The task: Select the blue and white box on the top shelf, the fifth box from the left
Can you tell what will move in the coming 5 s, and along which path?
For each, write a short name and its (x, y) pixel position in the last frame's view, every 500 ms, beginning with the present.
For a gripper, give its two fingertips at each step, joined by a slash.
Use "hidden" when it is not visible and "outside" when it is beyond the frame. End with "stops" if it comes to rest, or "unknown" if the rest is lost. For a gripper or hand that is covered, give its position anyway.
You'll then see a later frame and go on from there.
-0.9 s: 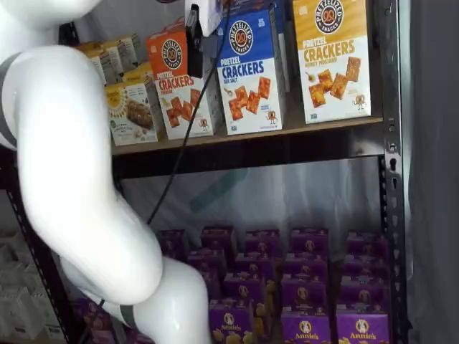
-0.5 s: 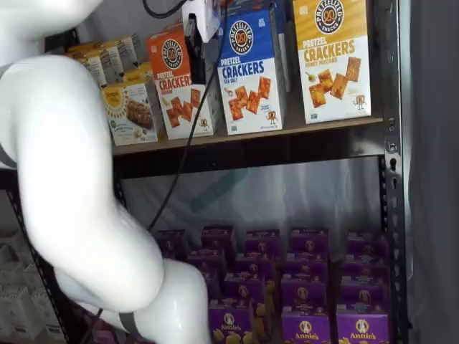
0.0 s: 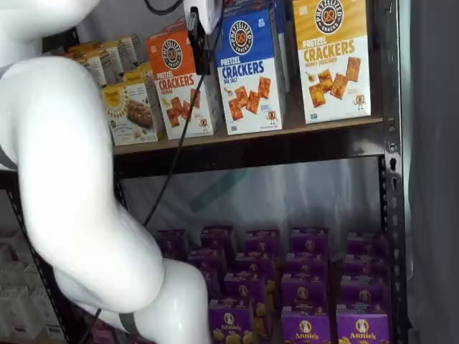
blue and white cracker box: (250, 71) (250, 71) (250, 71) (250, 71) (250, 71) (250, 71) (249, 72) (247, 72) (247, 72) (246, 73) (240, 73)
black two-finger gripper: (202, 75)/(208, 72) (206, 48)/(211, 47) (206, 27)/(212, 29) (213, 30)/(219, 32) (220, 33)/(226, 35) (227, 37)/(233, 40) (231, 47)/(237, 49) (229, 54)/(236, 57) (229, 55)/(235, 57) (228, 55)/(234, 56) (224, 52)/(230, 53)

